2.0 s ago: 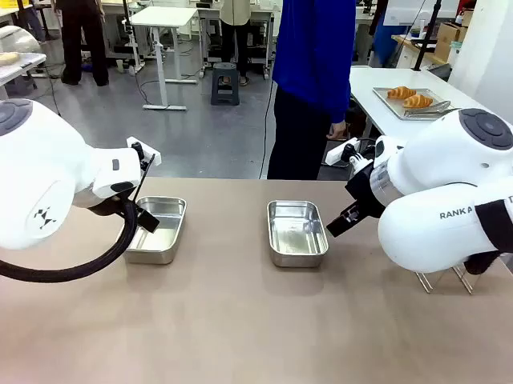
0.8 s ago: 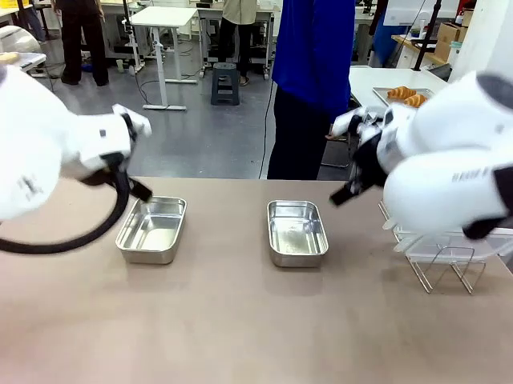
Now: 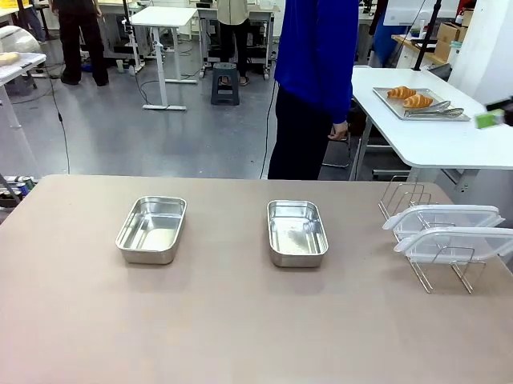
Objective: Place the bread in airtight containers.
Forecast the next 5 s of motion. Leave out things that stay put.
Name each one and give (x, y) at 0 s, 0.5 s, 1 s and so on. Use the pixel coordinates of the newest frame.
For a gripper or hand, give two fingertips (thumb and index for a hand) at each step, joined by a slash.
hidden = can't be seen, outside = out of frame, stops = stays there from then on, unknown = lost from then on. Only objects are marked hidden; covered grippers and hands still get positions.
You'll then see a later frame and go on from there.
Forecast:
golden croissant: (418, 102) (418, 102) (418, 102) (418, 102) (416, 100) (412, 97) (409, 94) (385, 70) (338, 77) (292, 84) (245, 91)
golden croissant: (402, 93) (402, 93) (402, 93) (402, 93) (402, 93) hidden hidden (374, 65) (343, 73) (312, 82) (281, 90)
metal baking tray: (420, 104) (420, 104) (420, 104) (420, 104) (419, 103) (415, 100) (411, 97) (386, 77) (341, 83) (297, 90) (252, 96)
metal tongs: (434, 110) (434, 110) (434, 110) (434, 110) (432, 109) (428, 106) (425, 102) (397, 79) (334, 83) (272, 87) (209, 90)
hand (person's right) on the left: (345, 134)/(335, 139) (345, 134)/(336, 139) (345, 134)/(335, 139) (361, 117)/(353, 123) (390, 94)/(384, 102) (405, 101)/(401, 109) (420, 107)/(418, 117) (383, 86)/(378, 94) (319, 86)/(313, 95) (254, 86)/(248, 96) (190, 86)/(184, 97)
hand (person's left) on the right: outside outside outside outside outside outside outside (373, 59)/(380, 61) (351, 69)/(358, 72) (329, 79)/(336, 83) (307, 90)/(314, 94)
robot's right gripper: (483, 111)/(472, 121) outside outside stops

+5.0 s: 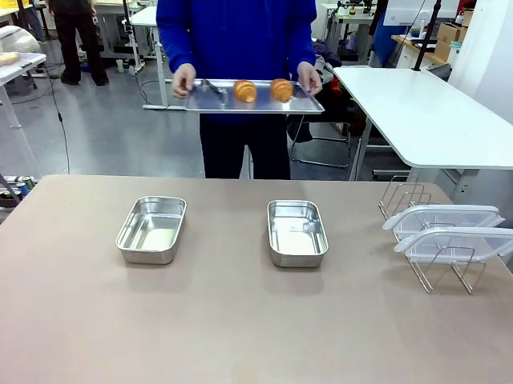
golden croissant: (245, 91) (221, 99) (210, 111) (215, 116) (226, 113) (236, 109) (241, 107) (241, 107) (240, 107) stops
golden croissant: (281, 90) (265, 99) (256, 110) (261, 115) (272, 112) (279, 108) (284, 105) (284, 105) (282, 106) (281, 108) (282, 110)
metal baking tray: (252, 96) (225, 106) (212, 118) (219, 122) (231, 120) (242, 115) (248, 112) (248, 112) (246, 113) (246, 114) (246, 117)
metal tongs: (209, 90) (175, 98) (159, 110) (166, 114) (179, 113) (191, 109) (197, 107) (198, 107) (197, 107) stops
hand (person's right) on the left: (190, 86)/(184, 97) (164, 94)/(155, 102) (150, 105)/(140, 113) (153, 111)/(144, 118) (164, 110)/(155, 117) (174, 106)/(166, 113) (181, 104)/(173, 110) (181, 103)/(173, 110) (180, 103)/(172, 110) (179, 105)/(171, 112) (179, 108)/(171, 114)
hand (person's left) on the right: (307, 90)/(314, 94) (293, 98)/(301, 106) (284, 109)/(292, 118) (289, 113)/(298, 120) (300, 111)/(309, 118) (310, 109)/(317, 115) (316, 108)/(321, 112) (316, 107)/(321, 111) (314, 108)/(319, 112) (313, 109)/(319, 113) (313, 113)/(319, 116)
robot's left gripper: outside outside outside outside outside (23, 121)/outside (62, 128)/(19, 127) (60, 126)/(17, 124) (107, 151)/(69, 152) (136, 183)/(101, 183) (143, 211)/(109, 210)
robot's right gripper: outside outside outside outside outside (437, 116)/(423, 116) (404, 153)/(369, 156) (405, 148)/(370, 150) (370, 181)/(331, 182) (349, 205)/(310, 204) (347, 231)/(309, 230)

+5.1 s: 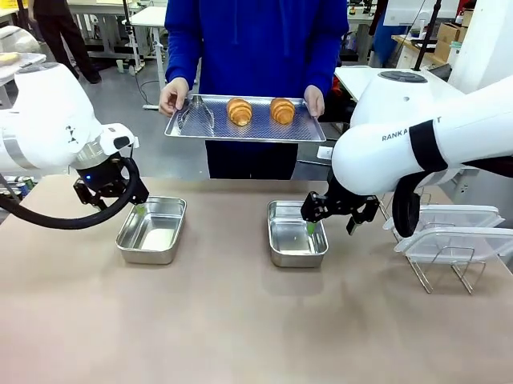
steel rectangular container: (151, 230) (151, 230) (151, 230) (151, 230) (146, 230) (144, 211) (142, 186) (142, 178) stops
steel rectangular container: (297, 234) (297, 234) (297, 234) (297, 234) (302, 233) (312, 216) (324, 195) (329, 187) stops
metal tongs: (196, 111) (197, 113) (198, 113) (198, 112) (198, 111) (197, 109) (196, 107) (195, 106) (194, 105) (202, 102) (223, 95)
hand (person's right) on the left: (179, 108)/(171, 114) (180, 109)/(172, 115) (180, 109)/(172, 115) (180, 108)/(172, 115) (180, 108)/(172, 114) (180, 106)/(172, 112) (179, 103)/(171, 109) (187, 103)/(173, 106) (200, 104)/(177, 104) (213, 99)/(187, 100) (225, 88)/(207, 93)
robot's left gripper: (144, 215)/(110, 214) (145, 227)/(111, 227) (142, 231)/(116, 231) (132, 234)/(124, 234) (130, 234)/(127, 234) (129, 229)/(128, 229) (125, 188)/(124, 188) stops
robot's right gripper: (347, 234)/(309, 232) (343, 241)/(306, 239) (336, 245)/(313, 243) (332, 245)/(319, 243) (326, 243)/(323, 243) (328, 240)/(326, 240) (346, 207)/(344, 207) (357, 193)/(355, 193) stops

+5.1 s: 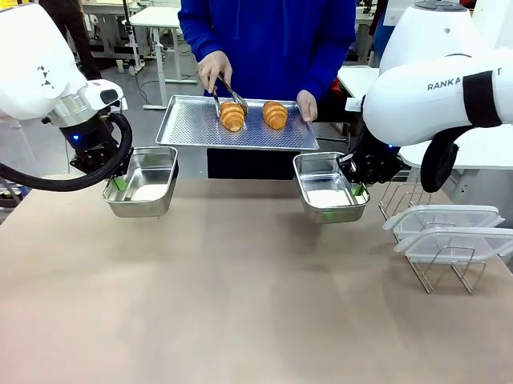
steel rectangular container: (142, 182) (142, 182) (142, 182) (142, 183) (143, 187) (145, 212) (146, 227) stops
golden croissant: (232, 116) (176, 135) (157, 162) (153, 185) (153, 189) (156, 213) (157, 228) stops
golden croissant: (275, 115) (277, 115) (280, 114) (280, 112) (266, 110) (244, 112) (236, 110) (249, 104) (262, 100) (268, 104) (264, 110)
metal baking tray: (238, 122) (240, 122) (245, 123) (246, 123) (228, 119) (202, 120) (192, 118) (208, 112) (223, 108) (230, 112) (227, 123)
metal tongs: (227, 94) (176, 109) (160, 120) (161, 125) (180, 112) (151, 110) (141, 106) (157, 100) (177, 92) (212, 83) (253, 91)
hand (person's right) on the left: (228, 86)/(211, 92) (185, 95)/(164, 101) (174, 102)/(149, 108) (176, 107)/(150, 113) (192, 108)/(165, 109) (161, 102)/(135, 110) (152, 96)/(124, 107) (174, 90)/(143, 100) (196, 84)/(163, 92) (216, 76)/(195, 85) (245, 76)/(232, 88)
hand (person's left) on the right: (306, 119)/(313, 121) (309, 117)/(315, 120) (312, 115)/(317, 117) (311, 113)/(317, 115) (297, 114)/(304, 117) (275, 117)/(282, 119) (268, 116)/(274, 118) (282, 110)/(288, 112) (295, 105)/(301, 108) (301, 109)/(307, 111) (297, 113)/(303, 114)
robot's left gripper: (125, 189)/(123, 189) (125, 189)/(123, 189) (125, 189)/(123, 189) (125, 189)/(123, 189) (125, 195)/(123, 195) (127, 221)/(125, 221) (130, 236)/(128, 236) (146, 232)/(115, 235) (134, 206)/(108, 208) (43, 177)/(32, 167) outside

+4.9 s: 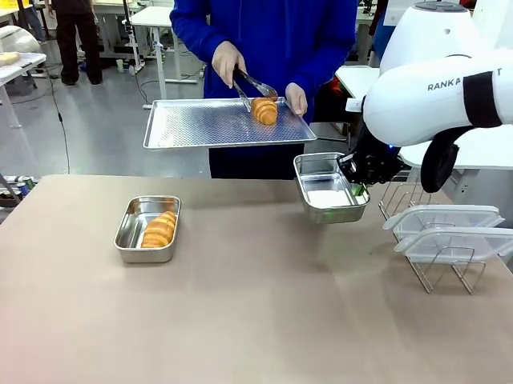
steel rectangular container: (330, 188) (330, 188) (330, 188) (330, 188) (330, 190) (326, 198) (322, 206) (316, 214) (309, 222) (303, 229) (303, 229)
golden croissant: (264, 110) (268, 104) (281, 109) (321, 171) (323, 194) (318, 201) (314, 209) (307, 217) (300, 224) (294, 230) (294, 230)
metal baking tray: (227, 123) (232, 121) (241, 117) (247, 115) (246, 118) (224, 115) (202, 112) (225, 101) (260, 89) (300, 74) (359, 58)
metal tongs: (252, 89) (254, 86) (265, 88) (305, 139) (298, 148) (232, 128) (166, 108) (186, 95) (227, 84) (277, 71) (345, 55)
hand (person's right) on the left: (244, 74)/(230, 87) (245, 70)/(233, 83) (253, 69)/(243, 85) (294, 108)/(281, 127) (287, 120)/(273, 139) (225, 106)/(205, 124) (162, 93)/(137, 109) (176, 84)/(155, 98) (209, 77)/(196, 90) (253, 69)/(245, 80) (337, 64)/(329, 72)
hand (person's left) on the right: (297, 113)/(303, 114) (302, 111)/(308, 113) (309, 108)/(315, 110) (312, 107)/(317, 108) (310, 109)/(315, 110) (292, 108)/(297, 111) (273, 108)/(279, 111) (286, 96)/(292, 99) (307, 82)/(313, 84) (329, 66)/(335, 68) (353, 48)/(360, 49)
robot's right gripper: (357, 195)/(355, 195) (357, 195)/(355, 195) (357, 195)/(355, 195) (357, 195)/(355, 195) (357, 195)/(355, 195) (357, 195)/(355, 195) (352, 210)/(350, 209) (331, 228)/(329, 227) (327, 238)/(325, 238) (342, 235)/(310, 233) (349, 201)/(322, 197)

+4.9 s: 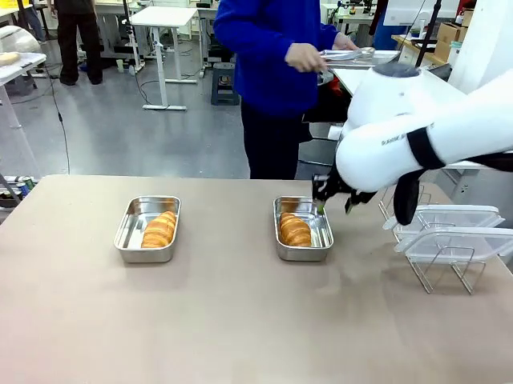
metal baking tray: (353, 58) (385, 58) (412, 86) (420, 103) stops
metal tongs: (345, 55) hidden (429, 96) (433, 108) stops
hand (person's right) on the left: (325, 64)/(317, 70) (386, 64)/(380, 76) (418, 93)/(417, 103) (433, 113)/(429, 122) (420, 118)/(414, 125) (358, 125)/(348, 133) (349, 130)/(339, 137) (340, 134)/(330, 140) (348, 148)/(338, 154) (330, 146)/(323, 151) (280, 125)/(275, 132)
hand (person's left) on the right: (351, 48)/(358, 50) (360, 46)/(367, 49) outside outside outside outside outside outside outside outside (341, 125)/(345, 129)
robot's right gripper: (344, 214)/(320, 211) (367, 152)/(334, 145) (403, 128)/(388, 131) (415, 151)/(415, 162) (415, 153)/(414, 166) (416, 154)/(415, 166) (418, 157)/(419, 175) (448, 169)/(469, 200) (474, 197)/(497, 230) (468, 218)/(490, 252) (463, 230)/(480, 256)

